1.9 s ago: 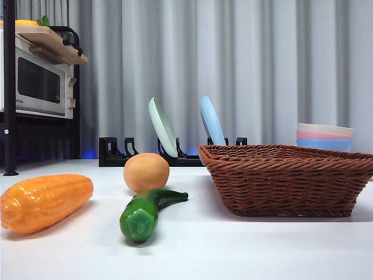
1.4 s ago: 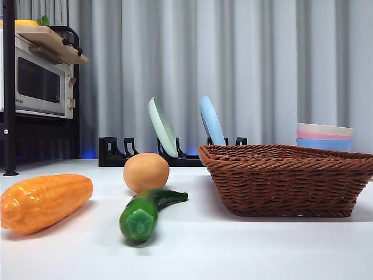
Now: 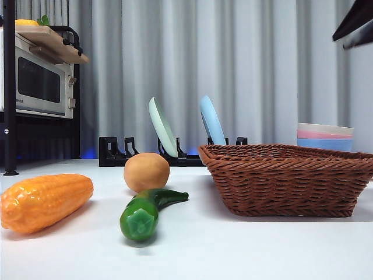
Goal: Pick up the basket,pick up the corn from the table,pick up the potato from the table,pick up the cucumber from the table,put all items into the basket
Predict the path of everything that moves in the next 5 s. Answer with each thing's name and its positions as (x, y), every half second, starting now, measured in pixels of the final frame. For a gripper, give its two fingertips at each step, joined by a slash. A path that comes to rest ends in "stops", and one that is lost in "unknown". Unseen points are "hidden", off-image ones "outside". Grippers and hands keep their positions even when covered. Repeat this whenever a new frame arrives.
brown wicker basket: (288, 180) (288, 180) (287, 179) (294, 121) (304, 51) (304, 43) (280, 68) (207, 92) (197, 86) (206, 86) (222, 88)
tan potato: (146, 173) (146, 173) (146, 173) (146, 173) (146, 173) (144, 135) (140, 84) hidden (212, 76) (220, 77) (232, 80)
left gripper: outside (0, 42)/(16, 24) (0, 47)/(21, 27) (45, 69)/(78, 44) (104, 135)/(146, 119) (120, 132)/(162, 127) (118, 79)/(159, 76) outside (181, 56)/(230, 45) outside (5, 87)/(66, 76)
right gripper: (333, 40)/(344, 47) (311, 94)/(344, 110) (305, 144)/(324, 152) (316, 104)/(323, 107) (334, 25)/(339, 28) (335, 18)/(341, 21) (308, 49)/(313, 52) (239, 77)/(245, 80) (233, 71)/(239, 74) (241, 72)/(247, 75) (255, 75)/(260, 78)

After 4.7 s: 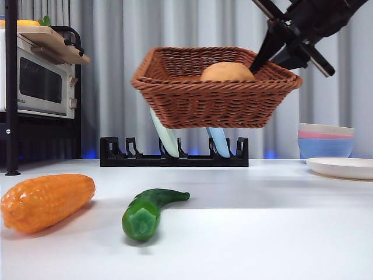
brown wicker basket: (216, 87) (226, 88) (227, 90) (227, 90) (217, 91) (196, 89) (213, 88) (252, 91) (252, 91) (252, 91) (234, 94)
tan potato: (227, 79) (235, 81) (237, 82) (236, 82) (226, 81) (208, 77) (233, 80) (269, 86) (269, 86) (269, 86) (253, 84)
orange corn cob: (46, 202) (46, 202) (45, 203) (41, 203) hidden (167, 57) (190, 84) (231, 90) (231, 90) (231, 90) (211, 89)
green pepper-like cucumber: (148, 211) (148, 211) (148, 211) (148, 211) (148, 211) (148, 211) (148, 211) (148, 211) (148, 211) (175, 111) (190, 84)
left gripper: outside (5, 90)/(67, 78) (36, 179)/(93, 177) (34, 195)/(70, 204) outside (151, 45)/(182, 36) (125, 33)/(170, 15) (86, 113)/(147, 91) (114, 212)/(172, 215) (149, 122)/(170, 123) (171, 93)/(186, 94)
right gripper: (249, 73)/(254, 76) (258, 76)/(263, 78) (259, 77)/(264, 79) (258, 77)/(263, 79) (251, 76)/(256, 78) (233, 71)/(239, 74) (249, 69)/(255, 72) (287, 74)/(292, 77) (287, 74)/(293, 77) (287, 74)/(292, 77) (270, 73)/(275, 76)

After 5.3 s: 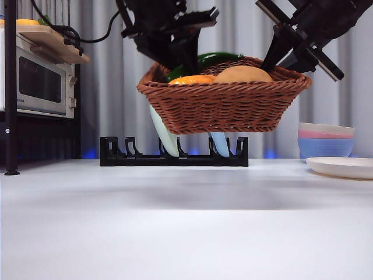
brown wicker basket: (223, 95) (224, 107) (221, 175) (220, 180) stops
tan potato: (243, 83) (244, 95) (240, 158) (239, 164) stops
orange corn cob: (198, 89) (201, 102) (194, 166) (192, 169) stops
left gripper: (184, 75)/(196, 76) (157, 13)/(202, 2) outside outside outside outside outside outside outside outside outside
right gripper: (259, 73)/(265, 76) (260, 84)/(266, 87) (254, 129)/(274, 138) (267, 69)/(296, 81) (308, 10)/(313, 13) (345, 30)/(349, 34) (358, 46)/(363, 51) stops

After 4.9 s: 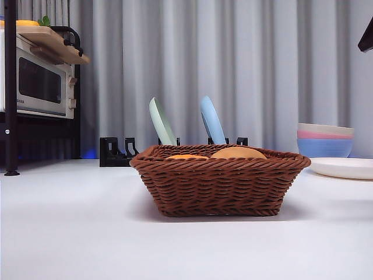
right gripper: (358, 46)/(363, 51) (358, 46)/(363, 51) (361, 38)/(366, 43) (366, 25)/(371, 29) outside outside outside outside outside outside outside

